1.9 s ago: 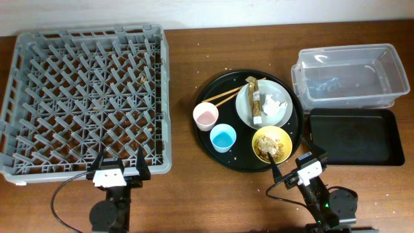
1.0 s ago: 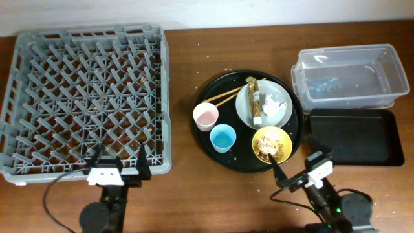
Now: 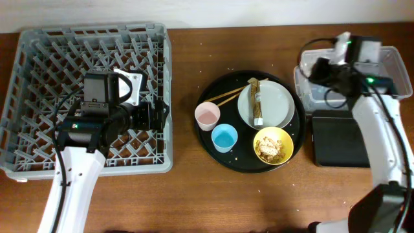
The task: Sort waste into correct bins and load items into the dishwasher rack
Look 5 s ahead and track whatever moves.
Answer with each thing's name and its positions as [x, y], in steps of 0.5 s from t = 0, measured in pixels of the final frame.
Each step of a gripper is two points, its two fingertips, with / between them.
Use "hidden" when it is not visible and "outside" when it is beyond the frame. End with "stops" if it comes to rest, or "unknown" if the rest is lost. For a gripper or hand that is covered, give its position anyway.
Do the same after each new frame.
gold wrapper: [256, 102] [256, 102] [346, 63] [357, 77] [363, 85] stops
blue cup: [224, 138] [224, 138] [224, 138] [229, 133] [221, 123] [200, 110] [153, 113] [78, 132] [76, 134] hidden [76, 134]
pink cup: [207, 116] [207, 116] [207, 116] [207, 116] [207, 116] hidden [207, 116] [207, 116] [211, 114] [225, 105] [205, 109]
robot's left gripper: [135, 109]/[167, 110] [135, 109]/[167, 110] [135, 109]/[167, 110] [116, 108]/[153, 106] [183, 93]/[196, 104] [202, 108]/[201, 121] [162, 106]/[177, 106] [66, 140]/[90, 121] [108, 109]/[137, 101] [205, 98]/[207, 107] [207, 103]/[211, 109]
robot's right gripper: [309, 71]/[309, 71] [250, 101]/[268, 101] [337, 57]/[348, 69] [231, 132]/[243, 130] [246, 91]/[246, 91] [211, 98]/[211, 97] [244, 85]/[254, 79] [264, 103]/[284, 103] [214, 113]/[222, 111] [220, 100]/[220, 99] [229, 91]/[232, 77]

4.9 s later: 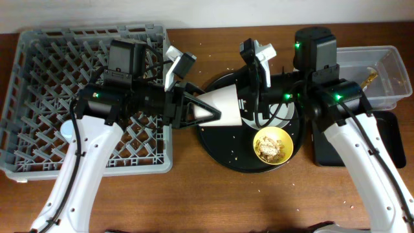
pink cup: [218, 107] [154, 119] [114, 130] [112, 134] stops
yellow bowl: [273, 146] [273, 146] [273, 146] [273, 146] [271, 142] [281, 136] [311, 128] [335, 122] [332, 124] [292, 121] [234, 133]
food scraps: [270, 149] [270, 149] [270, 149] [270, 149] [269, 146] [279, 144] [310, 146] [334, 148] stops
wooden chopstick: hidden hidden [229, 99] [229, 99] [228, 96] [227, 94] [230, 91] stops
robot's left gripper: [219, 106]/[217, 115] [87, 125]/[109, 116] [94, 130]/[116, 120] [94, 143]/[123, 129] [131, 98]/[163, 103] [131, 98]/[164, 104] [129, 98]/[162, 104] [129, 97]/[162, 103] [129, 95]/[162, 101] [129, 96]/[162, 102] [129, 93]/[163, 99]
robot's right gripper: [215, 104]/[215, 88] [252, 112]/[269, 110] [252, 113]/[270, 112] [254, 114]/[271, 112] [246, 145]/[252, 144] [271, 117]/[271, 117] [325, 116]/[325, 116] [338, 121]/[338, 121] [338, 124]/[338, 124] [251, 134]/[251, 134] [220, 148]/[233, 140]

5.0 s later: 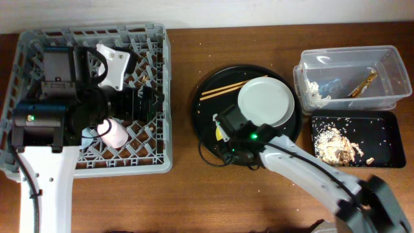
yellow bowl: [234, 133] [235, 134] [235, 134] [236, 135] [240, 136] [243, 137] stops
wooden chopstick: [234, 85] [234, 85] [234, 85] [234, 85] [229, 89] [223, 94] [221, 98] [216, 100] [175, 96] [158, 94] [158, 94]
wooden chopstick: [232, 89] [232, 89] [232, 89] [232, 89] [229, 92] [223, 113] [218, 142] [217, 141] [217, 142] [217, 142] [212, 136]
robot's left gripper: [129, 93]/[163, 99] [216, 95]/[228, 104] [219, 96]/[224, 101] [217, 88]/[222, 93] [214, 95]/[220, 100] [201, 81]/[201, 81] [213, 104]/[226, 114] [212, 114]/[212, 114] [153, 97]/[161, 97] [201, 138]/[214, 143] [216, 151]/[217, 152]
robot's right gripper: [220, 148]/[233, 140] [284, 127]/[311, 133] [282, 130]/[305, 136] [281, 127]/[305, 132] stops

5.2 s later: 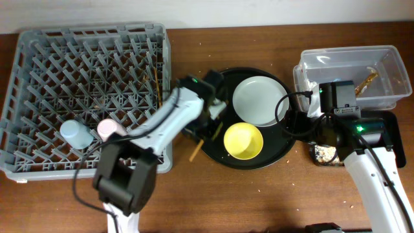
yellow bowl: [243, 141] [243, 141] [240, 144] hidden hidden hidden [111, 102] stops
pale grey plate: [261, 101] [261, 101] [261, 101] [261, 101] [261, 101] [261, 101] [261, 101] [244, 98] [215, 93] [118, 81] [151, 103]
wooden chopstick: [208, 132] [162, 102] stops
robot's left gripper: [205, 139]/[206, 140] [156, 93]/[174, 92] [219, 130]/[232, 135] [137, 84]/[137, 84] [66, 86]/[66, 86] [87, 90]/[88, 91] [186, 78]/[206, 81] [231, 112]/[243, 113] [190, 92]/[190, 92] [103, 84]/[103, 84] [117, 90]/[150, 91]
robot's right gripper: [281, 124]/[305, 130] [278, 123]/[309, 130] [303, 120]/[333, 137] [303, 121]/[333, 138] [303, 120]/[333, 138] [303, 121]/[333, 138] [302, 120]/[331, 137] [301, 121]/[331, 138] [301, 123]/[331, 140] [301, 123]/[331, 140] [298, 119]/[328, 134]

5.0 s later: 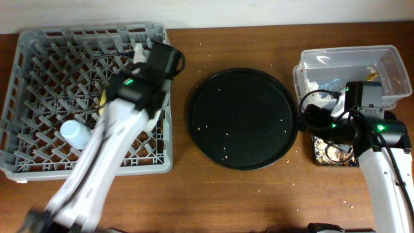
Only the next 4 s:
robot's left gripper: [117, 90]/[150, 91] [76, 130]/[125, 128] [77, 174]/[124, 172] [77, 174]/[125, 173] [71, 122]/[119, 116] [106, 142]/[141, 141] [111, 149]/[145, 147] stops
robot's right gripper: [298, 119]/[328, 134] [302, 127]/[335, 129] [297, 141]/[334, 134] [286, 144]/[321, 137] stops

